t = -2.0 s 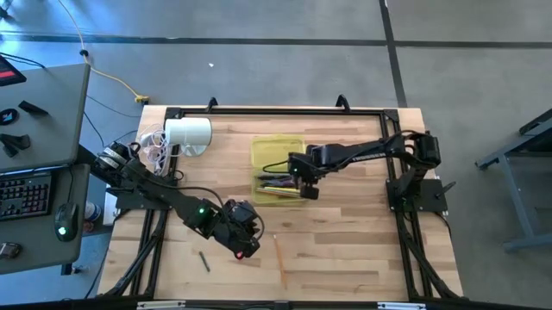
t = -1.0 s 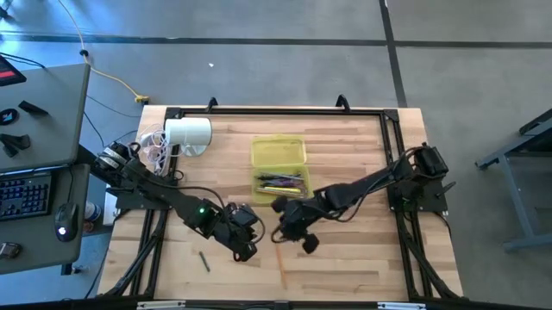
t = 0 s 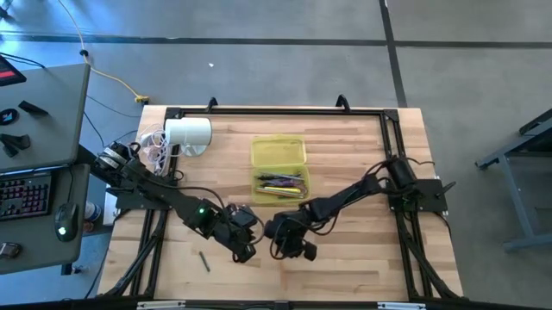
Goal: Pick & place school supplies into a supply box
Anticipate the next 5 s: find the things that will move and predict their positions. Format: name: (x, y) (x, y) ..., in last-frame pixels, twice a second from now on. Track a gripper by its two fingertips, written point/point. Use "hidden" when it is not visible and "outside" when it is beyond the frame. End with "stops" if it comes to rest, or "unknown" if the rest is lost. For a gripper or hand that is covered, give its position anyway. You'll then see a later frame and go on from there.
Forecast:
orange pencil: (280, 262) (281, 261) (284, 259) (287, 257) (287, 257) (287, 257) (289, 254) (292, 248) (289, 214) (285, 193) (282, 185)
robot's right gripper: (281, 259)/(277, 257) (285, 255)/(280, 252) (294, 246)/(290, 243) (307, 227)/(304, 223) (302, 229)/(298, 226) (301, 234)/(297, 231) (301, 234)/(300, 233) (305, 229)/(304, 228) (305, 192)/(305, 192) (304, 174)/(304, 174) (306, 170)/(305, 168)

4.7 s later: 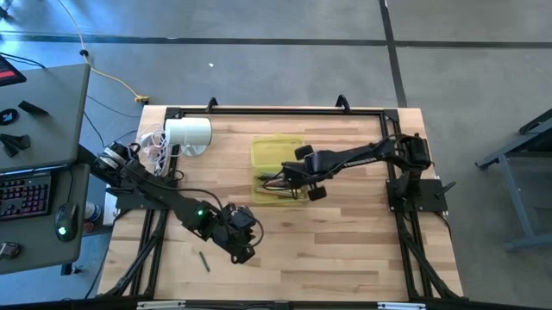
pink highlighter: hidden hidden hidden hidden hidden (236, 241) (236, 241) (234, 243) (243, 233) (247, 228) (246, 229)
robot's left gripper: (253, 232)/(256, 238) (253, 231)/(256, 237) (250, 238)/(253, 244) (226, 237)/(231, 241) (223, 240)/(229, 242) (224, 237)/(230, 238) (231, 231)/(237, 232) (231, 231)/(237, 232) (243, 221)/(245, 222) (253, 218)/(253, 218) (253, 232)/(256, 236)
robot's right gripper: (308, 173)/(308, 173) (298, 175)/(297, 172) (280, 222)/(278, 219) (281, 233)/(280, 231) (277, 237)/(276, 234) (275, 235)/(274, 234) (274, 239)/(273, 238) (274, 239)/(273, 238) (273, 239)/(273, 237) (274, 240)/(273, 238) (267, 243)/(264, 236)

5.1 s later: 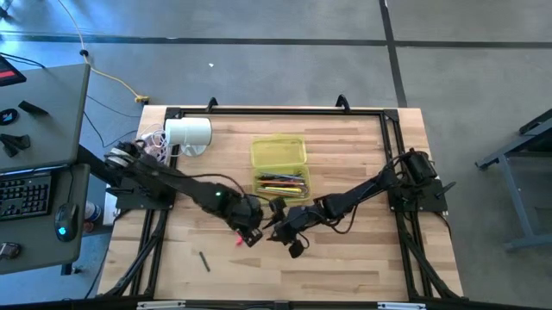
pink highlighter: (246, 229) (246, 229) (246, 229) (246, 229) (251, 230) hidden hidden hidden (281, 182) stops
robot's left gripper: (249, 229)/(252, 233) (231, 195)/(234, 200) (229, 198)/(232, 203) (229, 200)/(232, 204) (230, 201)/(233, 205) (231, 203)/(235, 208) (233, 205)/(237, 209) (233, 205)/(237, 209) (213, 245)/(217, 249) (203, 270)/(208, 272) (197, 265)/(203, 265)
robot's right gripper: (267, 240)/(263, 232) (252, 238)/(249, 229) (248, 241)/(242, 235) (248, 239)/(243, 233) (246, 239)/(245, 237) (258, 201)/(258, 199) (274, 187)/(274, 185) (266, 191)/(265, 186) (253, 213)/(252, 207) (268, 219)/(267, 213) (270, 226)/(269, 220)

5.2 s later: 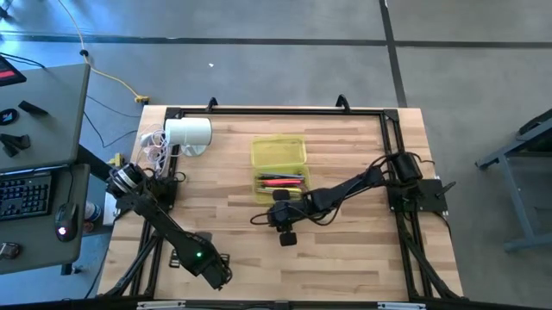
robot's left gripper: (198, 265)/(204, 266) (206, 264)/(211, 264) (203, 265)/(208, 265) (202, 265)/(207, 265) (207, 263)/(211, 263) (236, 250)/(237, 251) (248, 237)/(250, 238) (252, 234)/(255, 237) (230, 211)/(234, 214) stops
robot's right gripper: (269, 226)/(269, 220) (270, 227)/(270, 221) (271, 227)/(270, 221) (271, 227)/(270, 221) (271, 227)/(271, 221) (271, 227)/(270, 221) (264, 240)/(261, 234) (265, 234)/(263, 228) (264, 229)/(261, 223) (254, 242)/(251, 236) (258, 236)/(257, 235)

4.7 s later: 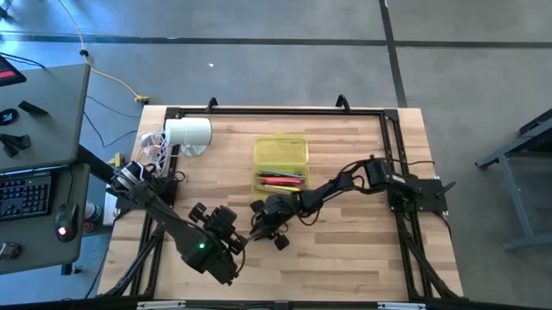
green crayon: (256, 237) (260, 223) hidden (281, 187) (280, 188) (280, 188) (280, 188) hidden hidden hidden hidden
robot's left gripper: (228, 215)/(232, 218) (228, 215)/(232, 218) (228, 215)/(232, 218) (228, 215)/(233, 218) (236, 218)/(240, 221) (260, 211)/(261, 211) (268, 208)/(269, 208) (269, 200)/(269, 200) stops
robot's right gripper: (256, 239)/(253, 234) (257, 233)/(256, 232) (270, 185)/(270, 184) (279, 182)/(279, 179) (290, 156)/(292, 149) (302, 122)/(303, 121) (298, 127)/(298, 127) (300, 135)/(300, 135) (295, 140)/(295, 140) (303, 130)/(303, 130) (314, 132)/(314, 132)

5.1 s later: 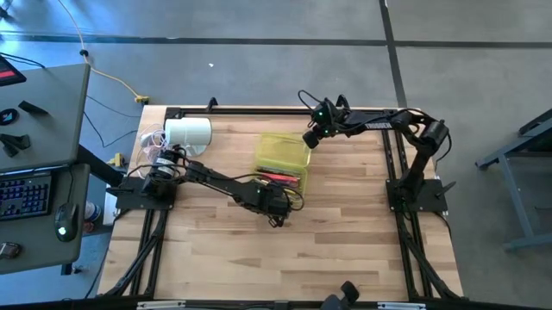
orange pencil: (279, 180) (279, 180) (278, 181) (276, 182) (274, 182) (272, 182) (268, 179) stops
pink highlighter: (279, 177) (279, 177) (278, 178) (276, 179) (274, 179) (272, 179) (268, 177) stops
yellow supply box: (281, 167) (281, 167) (280, 167) (277, 167) (275, 166) (273, 164) (267, 176) (267, 171) stops
robot's left gripper: (268, 201)/(268, 201) (269, 202)/(269, 202) (270, 201)/(270, 201) (269, 201)/(269, 201) (269, 202)/(269, 202) (269, 201)/(269, 202) (269, 202)/(269, 202) (269, 202)/(270, 203) (265, 217)/(265, 217) (241, 209)/(241, 209) (243, 203)/(243, 203)
robot's right gripper: (313, 132)/(313, 132) (313, 135)/(313, 135) (309, 138)/(310, 138) (304, 137)/(304, 136) (301, 135)/(301, 135) (298, 143)/(298, 143) (294, 155)/(294, 155) (293, 178)/(293, 178) (295, 132)/(295, 132) (296, 124)/(296, 124) (296, 132)/(296, 132)

